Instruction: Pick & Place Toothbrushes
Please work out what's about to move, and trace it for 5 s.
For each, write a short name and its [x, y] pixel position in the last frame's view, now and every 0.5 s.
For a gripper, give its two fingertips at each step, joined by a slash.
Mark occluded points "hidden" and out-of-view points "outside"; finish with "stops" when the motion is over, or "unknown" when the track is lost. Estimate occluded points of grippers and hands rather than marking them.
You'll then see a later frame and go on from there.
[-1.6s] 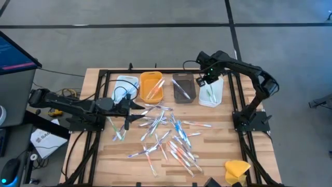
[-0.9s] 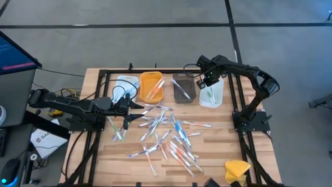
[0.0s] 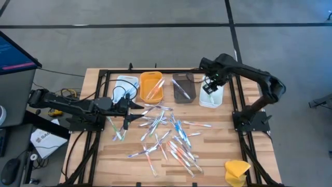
robot's right gripper: [215, 90]/[220, 86] [225, 98]/[229, 95] [211, 115]/[212, 110] [196, 126]/[195, 120] [193, 126]/[193, 121] [192, 129]/[193, 122] [189, 128]/[189, 121] [189, 124]/[190, 118] [188, 126]/[190, 120] stops

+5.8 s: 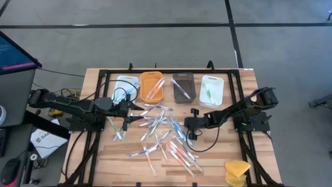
orange toothbrush in clear wrapper: [191, 125] [185, 126] [178, 127] [171, 127] [168, 122] [168, 122] [168, 121] [167, 118] [148, 95] [152, 80] [154, 82]
robot's left gripper: [145, 110]/[144, 117] [145, 109]/[144, 117] [150, 114]/[149, 122] [157, 115]/[155, 123] [163, 114]/[162, 122] [170, 116]/[168, 125] [170, 121]/[170, 122] [169, 120]/[169, 120] [153, 97]/[153, 97] [154, 82]/[154, 82] [154, 84]/[154, 84]
robot's right gripper: [185, 124]/[186, 124] [185, 119]/[185, 119] [168, 126]/[168, 126] [160, 127]/[160, 127] [158, 123]/[158, 123] [157, 122]/[157, 122] [157, 122]/[158, 121] [164, 122]/[166, 113] [176, 129]/[182, 117] [179, 125]/[186, 115] [178, 122]/[184, 111]

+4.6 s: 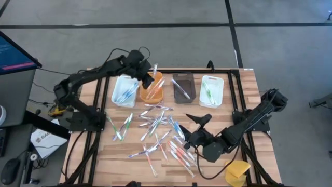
orange toothbrush in clear wrapper: [153, 77] [154, 83] [154, 85] [155, 88] stops
robot's left gripper: [153, 81]/[154, 81] [154, 86]/[154, 86] [154, 85]/[155, 86] [151, 84]/[153, 86] [149, 80]/[151, 85] [147, 103]/[146, 110] [147, 111]/[145, 118] stops
robot's right gripper: [179, 125]/[186, 115] [177, 122]/[184, 111] [177, 121]/[183, 111] [177, 121]/[183, 111] [178, 131]/[181, 120] [185, 142]/[188, 132] [191, 145]/[194, 136] [191, 147]/[194, 137] [189, 146]/[192, 136] stops

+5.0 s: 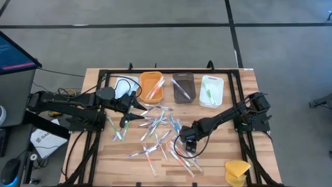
blue toothbrush in clear wrapper: [184, 133] [182, 130] [177, 127] [178, 129] [168, 125] [158, 120] [155, 119] [155, 118] [151, 112] [139, 99] [131, 91]
robot's left gripper: [147, 110]/[145, 118] [147, 110]/[145, 118] [147, 110]/[145, 118] [147, 113]/[145, 120] [146, 112]/[143, 120] [151, 114]/[149, 122] [157, 118]/[155, 126] [157, 120]/[157, 121] [158, 118]/[157, 119] [149, 104]/[149, 105] [133, 85]/[133, 86]
robot's right gripper: [189, 144]/[191, 136] [190, 140]/[191, 137] [191, 136]/[191, 136] [195, 131]/[195, 131] [179, 122]/[179, 122] [165, 120]/[165, 120] [163, 118]/[163, 118] [163, 120]/[163, 119] [174, 123]/[176, 115] [191, 125]/[195, 117] [191, 126]/[194, 118]

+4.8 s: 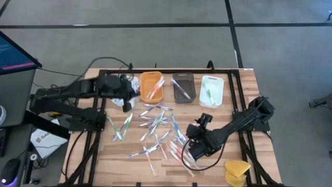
robot's left gripper: [140, 93]/[140, 93] [130, 83]/[130, 83] [127, 85]/[128, 85] [128, 87]/[128, 87] [128, 90]/[129, 91] [129, 89]/[130, 91] [127, 83]/[129, 86] [131, 83]/[132, 86] [135, 81]/[138, 88] [142, 89]/[143, 98] [144, 98]/[145, 106]
robot's right gripper: [191, 127]/[195, 119] [190, 126]/[194, 119] [190, 126]/[193, 119] [190, 126]/[194, 119] [191, 124]/[195, 117] [191, 124]/[195, 117] [192, 124]/[195, 117] [193, 128]/[196, 121] [199, 137]/[200, 129] [202, 132]/[203, 125] [198, 130]/[197, 125]

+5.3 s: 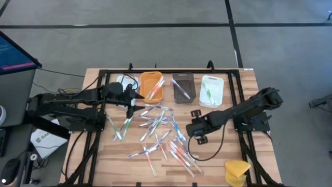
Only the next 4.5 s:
blue toothbrush in clear wrapper: [177, 126] [177, 126] [177, 125] [176, 125] [177, 126] [177, 129] [171, 126] [166, 125] [161, 125] [156, 124]
robot's left gripper: [144, 99]/[145, 108] [145, 102]/[145, 111] [145, 106]/[144, 115] [145, 109]/[144, 117] [145, 109]/[145, 117] [147, 110]/[146, 119] [150, 120]/[147, 130] [156, 130]/[153, 139] [159, 129]/[156, 139] [157, 134]/[157, 134]
robot's right gripper: [193, 130]/[192, 126] [192, 130]/[191, 126] [193, 130]/[192, 127] [193, 129]/[193, 128] [196, 134]/[196, 133] [197, 137]/[197, 136] [184, 141]/[183, 140] [170, 134]/[170, 133] [167, 128]/[166, 127] [167, 128]/[166, 128]

